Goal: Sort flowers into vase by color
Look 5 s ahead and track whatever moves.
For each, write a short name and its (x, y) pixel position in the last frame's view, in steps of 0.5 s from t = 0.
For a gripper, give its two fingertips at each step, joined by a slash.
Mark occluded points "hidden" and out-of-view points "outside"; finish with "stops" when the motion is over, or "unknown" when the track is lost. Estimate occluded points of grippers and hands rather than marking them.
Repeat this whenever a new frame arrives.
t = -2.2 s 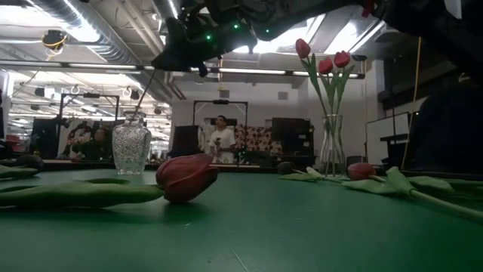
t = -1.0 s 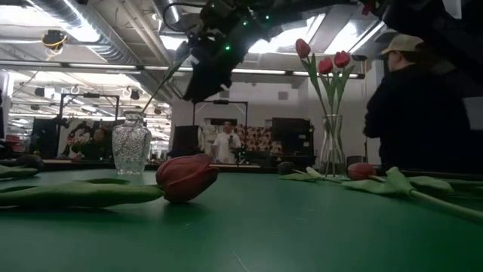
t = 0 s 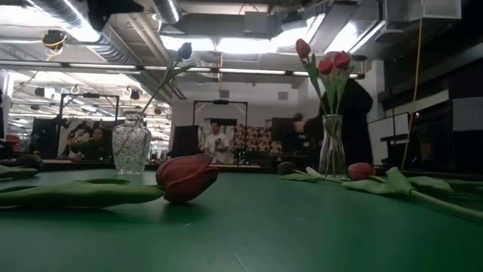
black tulip: (320, 176) (320, 176) (320, 176) (320, 176) (320, 176) (320, 176) (311, 171) (298, 164) hidden hidden (155, 23)
red tulip: (406, 190) (406, 190) (406, 190) (406, 190) (406, 190) (406, 190) (409, 191) (404, 191) (381, 192) (371, 193) (371, 193)
red tulip: (434, 184) (434, 184) (434, 184) (434, 184) (434, 184) (434, 184) (448, 184) (469, 184) (471, 185) stops
robot's left gripper: (144, 10)/outside (143, 43)/(146, 38) (153, 45)/(156, 37) (151, 41)/(153, 32) (150, 44)/(151, 36) (150, 43)/(152, 35) (150, 43)/(152, 35) (149, 40)/(151, 32) (134, 15)/(134, 5) outside outside
robot's right gripper: outside/(306, 9) outside (335, 51)/(346, 59) (318, 129)/(337, 130) (309, 168)/(328, 168) (310, 187)/(329, 186) (317, 186)/(318, 186) (276, 136)/(277, 137) (233, 31)/(233, 31) (196, 5)/(196, 6) (160, 5)/(160, 5)

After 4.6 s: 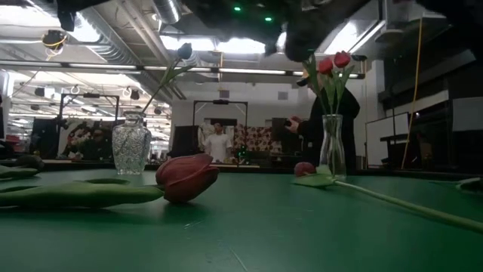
black tulip: hidden (155, 23) (152, 38) (148, 60) (144, 83) (145, 91) (146, 97) stops
robot's left gripper: outside outside outside outside outside (113, 0)/outside (113, 6)/outside (113, 10)/outside (113, 11)/outside (112, 12)/(111, 1) (112, 15)/(111, 5)
robot's right gripper: outside (159, 9)/(160, 9) (157, 28)/(158, 28) (148, 51)/(152, 54) (142, 54)/(153, 62) (152, 68)/(165, 72) (219, 54)/(225, 61) (297, 15)/(306, 27) (341, 82)/(362, 92) (326, 140)/(350, 145) (321, 169)/(347, 173)

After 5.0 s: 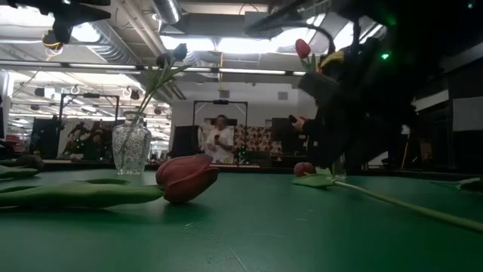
robot's left gripper: (112, 15)/(111, 5) (112, 18)/(111, 7) (112, 18)/(111, 7) (112, 18)/(111, 8) (112, 19)/(111, 8) (112, 21)/(112, 10) (112, 20)/(112, 10) (112, 22)/(112, 12) (112, 22)/(113, 12) (112, 24)/(113, 14) (115, 28)/(117, 19)
robot's right gripper: (321, 169)/(347, 173) (337, 192)/(350, 192) (331, 117)/(332, 117) outside outside outside outside outside outside outside outside

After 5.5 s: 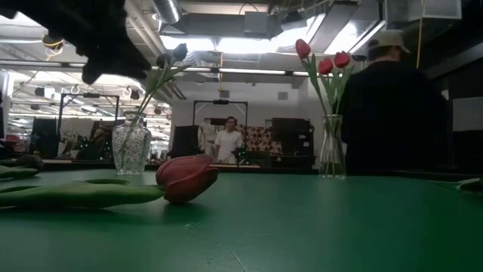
red tulip: (472, 186) (472, 186) (472, 186) (472, 186) (472, 186) (474, 187) (417, 170) (360, 153) (329, 155) (334, 179) (335, 179)
robot's left gripper: (146, 75)/(150, 67) (150, 59)/(152, 48) (148, 49)/(149, 39) (149, 50)/(149, 40) (149, 50)/(150, 40) (147, 54)/(148, 44) (146, 55)/(147, 46) stops
robot's right gripper: outside (403, 22)/(406, 24) (445, 65)/(442, 67) (459, 117)/(433, 122) outside/(449, 166) (476, 192)/(442, 185) (455, 195)/(446, 192) (394, 175)/(394, 175) (350, 122)/(350, 122) (330, 155)/(329, 157) (354, 193)/(351, 190)

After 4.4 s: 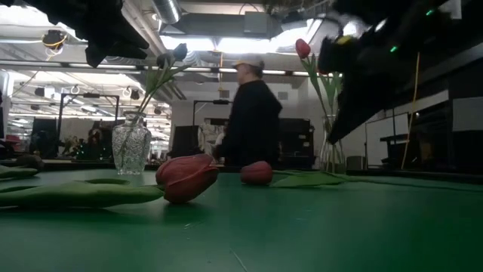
red tulip: (334, 179) (335, 179) (334, 178) (298, 71) hidden hidden hidden hidden hidden hidden hidden
robot's right gripper: (332, 142)/(332, 145) (348, 191)/(345, 189) (346, 189)/(346, 189) (297, 85)/(297, 85) outside outside outside outside outside outside outside

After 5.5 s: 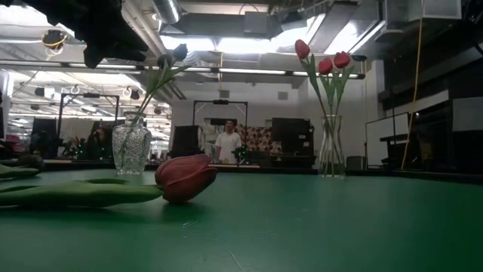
robot's left gripper: (145, 58)/(147, 50) (145, 58)/(147, 50) (145, 58)/(147, 50) (145, 58)/(147, 50) (145, 58)/(147, 50) (145, 58)/(147, 50) (146, 52)/(147, 42) (133, 31)/(128, 15) (130, 1)/outside (126, 17)/(121, 2) (127, 18)/(123, 4)
robot's right gripper: outside outside outside outside outside outside outside outside outside outside/(194, 1) outside/(143, 10)

